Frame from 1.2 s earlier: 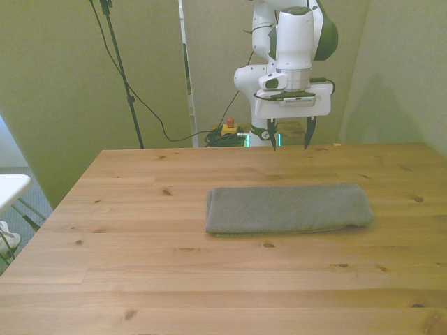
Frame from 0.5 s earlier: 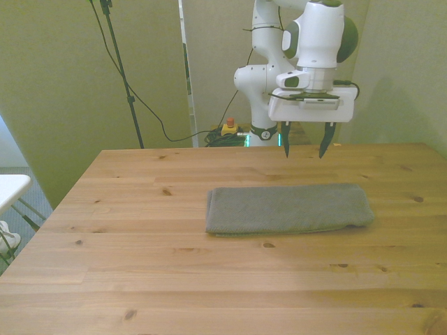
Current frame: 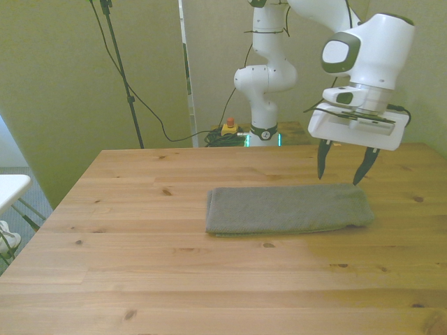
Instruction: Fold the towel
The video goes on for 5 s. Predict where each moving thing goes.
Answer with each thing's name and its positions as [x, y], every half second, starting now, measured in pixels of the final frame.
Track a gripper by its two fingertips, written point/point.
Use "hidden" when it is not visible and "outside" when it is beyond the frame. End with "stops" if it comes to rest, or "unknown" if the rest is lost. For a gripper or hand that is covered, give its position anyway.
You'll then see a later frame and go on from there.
gray towel: [288, 209] [288, 209] [288, 209] [288, 209] [288, 209] [286, 209] [284, 208] [282, 208] [270, 202] [260, 198] [255, 199]
gripper: [322, 176]/[354, 182] [347, 186]/[376, 193] [344, 194]/[373, 203] [331, 199]/[358, 209] [315, 201]/[343, 213] [318, 203]/[342, 213] [319, 205]/[337, 212] [315, 201]/[329, 206] [299, 188]/[301, 189] [287, 181]/[288, 182] [278, 185]/[280, 185]

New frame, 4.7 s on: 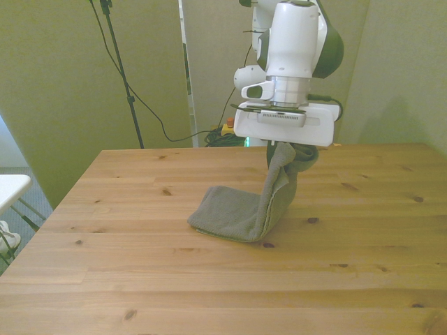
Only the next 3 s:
gray towel: [256, 198] [255, 199] [247, 200] [237, 202] [232, 207] [231, 211] [231, 212]
gripper: [275, 181]/[276, 182] [276, 185]/[277, 185] [259, 184]/[260, 184] [236, 186]/[237, 186] [227, 190]/[234, 189] [217, 172]/[239, 168] [233, 146]/[263, 143]

